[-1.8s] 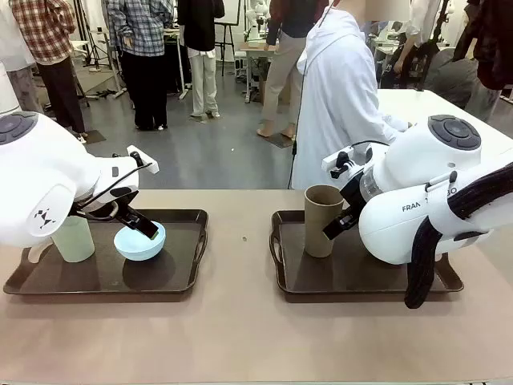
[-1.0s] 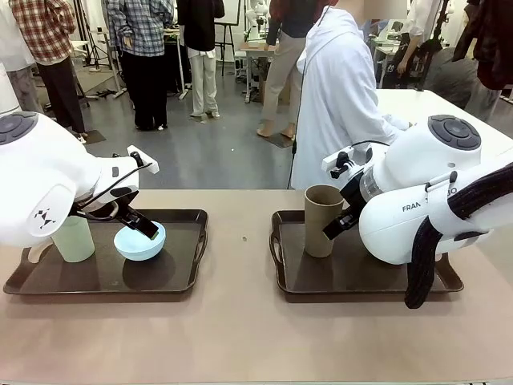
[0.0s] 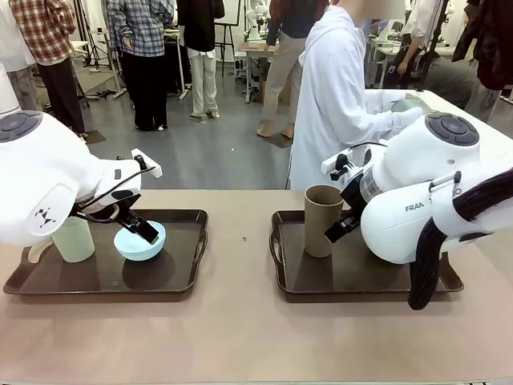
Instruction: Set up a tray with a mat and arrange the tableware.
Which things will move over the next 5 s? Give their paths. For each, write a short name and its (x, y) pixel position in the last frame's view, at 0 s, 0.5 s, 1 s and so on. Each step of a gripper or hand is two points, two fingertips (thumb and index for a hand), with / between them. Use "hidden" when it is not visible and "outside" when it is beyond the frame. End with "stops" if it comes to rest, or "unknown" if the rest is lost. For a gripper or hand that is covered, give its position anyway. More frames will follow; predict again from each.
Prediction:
teal cloth mat: (410, 111) hidden hidden hidden (302, 126) (246, 132) (213, 141) (181, 150) (144, 160) (127, 162) (127, 164)
hand on the left: (422, 109)/(428, 115) outside outside outside (281, 116)/(281, 124) (228, 119)/(224, 123) (202, 125)/(195, 127) (169, 133)/(161, 136) (127, 144)/(118, 147) (106, 148)/(97, 152) (104, 149)/(94, 153)
hand on the right: (414, 99)/(423, 103) outside outside outside (316, 113)/(321, 119) (270, 124)/(270, 131) (238, 139)/(236, 143) (207, 146)/(206, 151) (173, 149)/(172, 156) (159, 148)/(158, 156) (162, 150)/(160, 158)
robot's left gripper: (154, 239)/(128, 221) (124, 256)/(99, 232) (82, 270)/(57, 245) (82, 264)/(57, 243) (19, 219)/(11, 224) outside outside stops
robot's right gripper: (354, 220)/(328, 238) (385, 226)/(354, 249) (415, 248)/(376, 273) (416, 236)/(378, 251) (492, 232)/(463, 217) outside outside outside stops

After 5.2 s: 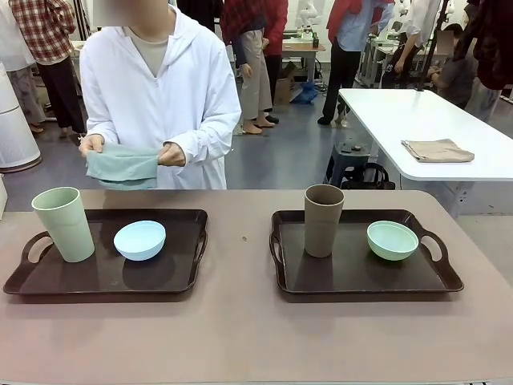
teal cloth mat: (123, 167) (110, 172) (112, 173) (123, 168) (122, 166) (147, 165) (151, 165) (151, 165) (155, 164) (155, 163) (152, 161)
hand on the left: (99, 151)/(89, 156) (85, 155)/(75, 160) (87, 157)/(77, 161) (99, 150)/(88, 155) (113, 134)/(100, 138) (140, 128)/(131, 135) (148, 127)/(141, 135) (152, 131)/(146, 138) (143, 133)/(135, 138) (126, 133)/(118, 137) (104, 131)/(97, 135)
hand on the right: (159, 152)/(156, 160) (149, 157)/(146, 165) (151, 156)/(149, 164) (159, 151)/(159, 159) (168, 155)/(164, 166) (154, 133)/(158, 146) (151, 129)/(154, 141) (154, 127)/(158, 142) (171, 133)/(170, 144) (191, 141)/(188, 149) (210, 149)/(208, 157)
robot's left gripper: outside outside outside outside outside outside outside outside/(7, 156) outside/(7, 156) (9, 165)/(27, 143) outside/(16, 158)
robot's right gripper: outside outside outside outside outside outside (424, 180)/(402, 148) (360, 157)/(321, 131) (357, 152)/(319, 125) (327, 179)/(285, 161) (275, 183)/(234, 168)

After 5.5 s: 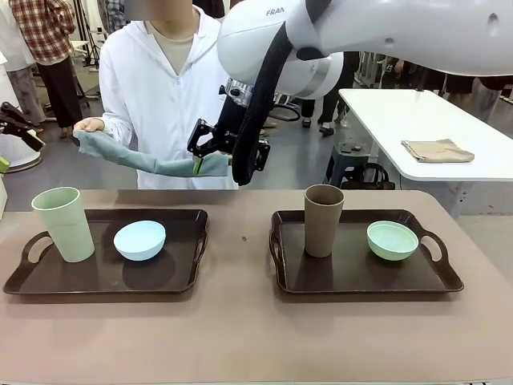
teal cloth mat: (148, 160) (153, 161) (158, 163) (163, 165) stops
hand on the left: (83, 129)/(77, 134) (106, 122)/(100, 127) (129, 115)/(124, 120) (151, 107)/(147, 113) (146, 109)/(142, 115) (145, 111)/(141, 117) (147, 112)/(143, 119) (147, 114)/(143, 121) (147, 118)/(143, 125) (142, 120)/(138, 128) (128, 125)/(122, 132)
hand on the right: (229, 157)/(228, 164) (201, 143)/(200, 151) (174, 129)/(171, 139) (146, 115)/(142, 127) (149, 116)/(146, 127) outside outside outside outside outside outside
robot's left gripper: (8, 168)/(43, 150) outside/(31, 156) outside/(19, 161) outside/(18, 194) (4, 218)/(31, 196) (3, 218)/(31, 196) (12, 228)/(37, 206) (35, 226)/(55, 205) (44, 232)/(65, 211) (57, 235)/(78, 216) (64, 243)/(86, 224)
robot's right gripper: (237, 184)/(197, 172) (240, 179)/(200, 168) (238, 185)/(197, 176) (212, 202)/(172, 199) (195, 210)/(155, 209) (195, 210)/(156, 209) (196, 228)/(158, 229) (185, 234)/(147, 235) (178, 238)/(140, 239) stops

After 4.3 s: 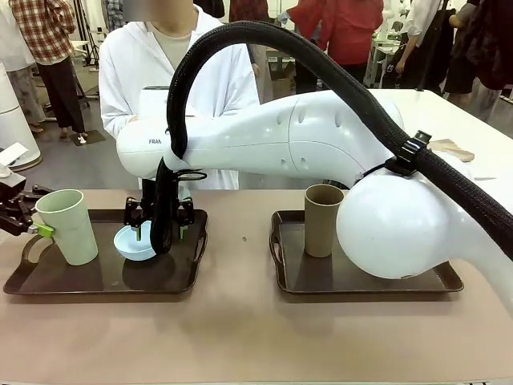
light green cup: (69, 227) (71, 229) (72, 230) (73, 229) (74, 228) (69, 219) (39, 176) (16, 146) (11, 142) stops
light blue bowl: (139, 241) (139, 241) (139, 241) (137, 241) (135, 242) (133, 238) (133, 214) (124, 194) (115, 188) stops
teal cloth mat: (163, 166) (163, 166) (162, 164) (158, 160) (153, 156) (149, 150) (144, 135) (134, 137) (115, 184) (106, 234) (109, 258)
hand on the left: (147, 120)/(143, 127) (135, 122)/(130, 130) (117, 130)/(111, 136) (110, 125)/(103, 131) (102, 121)/(94, 126) (92, 110)/(84, 116) (68, 73)/(68, 82) (51, 73)/(47, 81) (28, 156)/(18, 164) (9, 222)/(3, 233) (24, 227)/(15, 243)
hand on the right: outside outside outside outside outside (188, 110)/(183, 118) (209, 84)/(203, 90) (213, 89)/(208, 95) (198, 166)/(193, 174) (192, 227)/(191, 238) (198, 229)/(206, 243)
robot's left gripper: (52, 234)/(74, 214) (61, 239)/(83, 220) (68, 248)/(91, 228) (87, 241)/(89, 239) (81, 244)/(91, 235) (72, 246)/(91, 228) (45, 207)/(66, 188) (8, 168)/(32, 146) (3, 169)/(28, 147) stops
robot's right gripper: (178, 238)/(140, 239) (177, 237)/(140, 237) (178, 238)/(140, 238) (160, 242)/(154, 242) (160, 243)/(153, 243) (159, 242)/(158, 242) (160, 212)/(158, 212) (165, 192)/(162, 192) (155, 186)/(152, 186) stops

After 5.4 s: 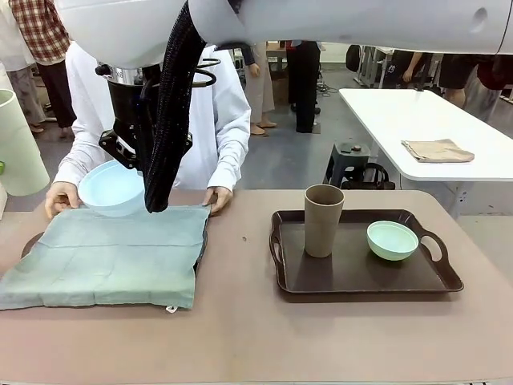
light green cup: (11, 143) (11, 143) (15, 147) (22, 153) (51, 179) (68, 196) (72, 201) (80, 213) (87, 220) (92, 225) (93, 226)
light blue bowl: (114, 188) (114, 188) (117, 189) (122, 190) (141, 207) (150, 222) (151, 226) (152, 235) (151, 239) stops
hand on the left: (75, 206)/(54, 217) (74, 184)/(61, 190) outside outside outside outside outside outside outside outside outside
hand on the right: (204, 203)/(211, 213) (210, 185)/(215, 191) outside outside outside outside outside outside outside outside outside
robot's left gripper: (3, 169)/(29, 147) (3, 169)/(29, 147) (4, 169)/(29, 147) (4, 170)/(29, 148) (57, 205)/(77, 184) (69, 222)/(89, 203) (70, 221)/(90, 202) (83, 240)/(102, 217) (91, 246)/(109, 223) stops
robot's right gripper: (155, 187)/(152, 187) (155, 187)/(152, 187) (155, 187)/(152, 187) (155, 187)/(153, 187) (173, 210)/(171, 210) (177, 225)/(176, 225) (177, 226)/(176, 226) (179, 239)/(178, 239) (175, 245)/(173, 245) (174, 245)/(172, 245) (191, 242)/(157, 241)

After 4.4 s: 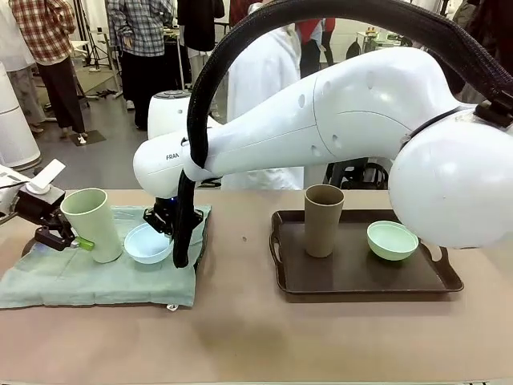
beige cloth mat: hidden hidden hidden (438, 151) (438, 151) (437, 151) (432, 155) (414, 155) (385, 152) (352, 150) (323, 151)
hand on the left: outside outside outside (430, 151)/(431, 160) (447, 152)/(450, 159) (452, 152)/(458, 158) (438, 154)/(446, 161) (409, 153)/(410, 159) (372, 149)/(371, 154) (330, 141)/(330, 148) (294, 137)/(293, 145)
hand on the right: outside outside outside (391, 134)/(404, 132) (411, 135)/(422, 136) (425, 138)/(436, 138) (428, 141)/(440, 145) (414, 139)/(424, 144) (391, 135)/(399, 139) (365, 135)/(372, 138) (343, 138)/(351, 141)
robot's left gripper: (91, 249)/(111, 224) (91, 249)/(111, 225) (75, 249)/(94, 228) (41, 235)/(53, 218) (24, 194)/(13, 178) (68, 171)/(51, 162) (54, 176)/(38, 166) (54, 176)/(38, 166) (63, 179)/(38, 172) (74, 200)/(37, 193) (73, 195)/(37, 191)
robot's right gripper: (174, 245)/(172, 245) (190, 243)/(158, 242) (192, 232)/(160, 230) (209, 216)/(174, 216) (249, 204)/(210, 205) (292, 190)/(249, 190) (285, 192)/(242, 193) (285, 191)/(242, 191) (311, 185)/(269, 183) (445, 186)/(398, 172) (432, 191)/(387, 178)

